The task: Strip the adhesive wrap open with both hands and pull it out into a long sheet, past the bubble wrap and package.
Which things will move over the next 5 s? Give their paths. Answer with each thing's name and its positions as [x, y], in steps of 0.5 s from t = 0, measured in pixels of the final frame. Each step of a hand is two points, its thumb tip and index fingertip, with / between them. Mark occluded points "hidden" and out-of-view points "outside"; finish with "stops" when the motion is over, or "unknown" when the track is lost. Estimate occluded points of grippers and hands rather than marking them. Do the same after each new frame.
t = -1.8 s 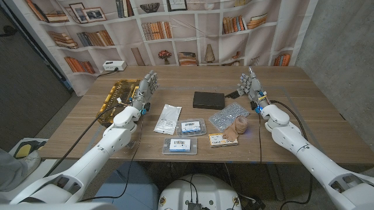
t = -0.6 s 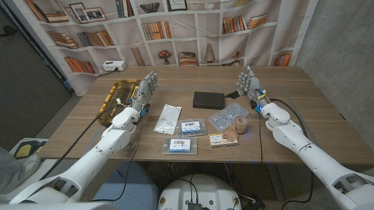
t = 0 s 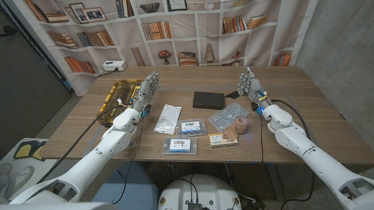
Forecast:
left robot hand: [154, 72]/[158, 73] [157, 72]/[160, 73] [160, 72]/[163, 73] [163, 72]/[165, 73] [163, 71]/[165, 73] [163, 71]/[165, 73] [163, 72]/[165, 74] [162, 73]/[164, 74] stops
right robot hand: [248, 67]/[242, 73] [248, 67]/[243, 72] [247, 67]/[244, 71] [247, 67]/[244, 71] [245, 68]/[245, 71] [242, 69]/[245, 69] [240, 70]/[244, 68] [237, 71]/[242, 67] [234, 72]/[241, 67] [233, 74]/[241, 67] [234, 76]/[242, 67]

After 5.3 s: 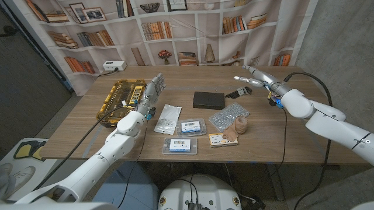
right robot hand: [234, 78]/[243, 67] [236, 79]/[245, 67] [238, 82]/[246, 68] [239, 83]/[247, 69] [240, 85]/[248, 71] [241, 88]/[249, 72] [242, 89]/[250, 73] [243, 92]/[252, 75] [245, 95]/[253, 77] [246, 99]/[254, 79] [248, 102]/[254, 81]

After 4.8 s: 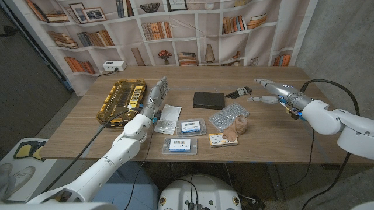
right robot hand: [247, 100]/[254, 80] [248, 103]/[255, 82] [249, 107]/[254, 86] [249, 109]/[252, 88] [249, 111]/[251, 90] [249, 113]/[249, 92] [248, 113]/[247, 94] [247, 115]/[245, 95] [246, 116]/[244, 96] [245, 118]/[243, 99] [244, 119]/[242, 100]

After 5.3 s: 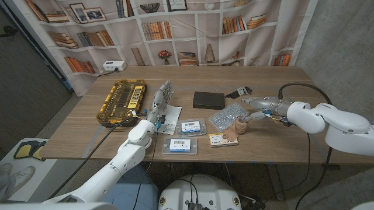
right robot hand: [243, 120]/[241, 101] [242, 121]/[240, 103] [241, 122]/[238, 105] [241, 122]/[237, 108] [242, 123]/[237, 112] [243, 124]/[239, 115] [244, 125]/[240, 117] [244, 125]/[240, 118] [245, 126]/[240, 119] [246, 127]/[240, 120] [247, 124]/[241, 117]

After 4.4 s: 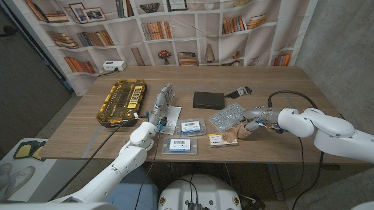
tan adhesive wrap roll: [239, 131] [240, 129] [240, 126] [240, 121] [239, 117] [237, 112] [236, 105] [236, 100] [235, 96] [234, 93] [232, 89]
left robot hand: [169, 83]/[171, 85] [169, 84]/[171, 85] [169, 84]/[171, 85] [169, 83]/[171, 84] [169, 82]/[171, 83] [168, 81]/[171, 81] [168, 79]/[173, 79] [170, 76]/[175, 77] [173, 73]/[179, 74] [176, 71]/[183, 72] [178, 70]/[187, 72]
right robot hand: [246, 127]/[240, 120] [247, 124]/[241, 117] [247, 121]/[241, 114] [247, 118]/[241, 110] [246, 115]/[239, 106] [244, 110]/[237, 101] [243, 104]/[236, 96] [243, 99]/[234, 90] [242, 96]/[233, 86] [241, 92]/[232, 81] [239, 88]/[231, 76]

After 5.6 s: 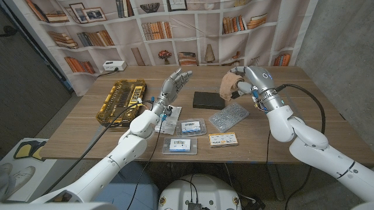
tan adhesive wrap roll: [231, 85] [230, 81] [229, 79] [229, 78] [228, 76] [226, 75] [225, 75] [224, 75] [223, 75] [222, 77] [221, 79]
left robot hand: [181, 68]/[192, 72] [185, 67]/[196, 71] [191, 69]/[201, 72] [197, 71]/[206, 74] [203, 74]/[211, 75] [210, 76]/[213, 78] [214, 78]/[215, 82] [217, 80]/[216, 86] [219, 80]/[219, 89] [221, 82]/[215, 87] [220, 82]/[213, 84]
right robot hand: [238, 85]/[230, 72] [237, 82]/[229, 68] [236, 80]/[229, 66] [235, 78]/[228, 65] [234, 77]/[227, 63] [232, 75]/[225, 62] [231, 75]/[224, 62] [229, 76]/[223, 62] [228, 76]/[223, 63] stops

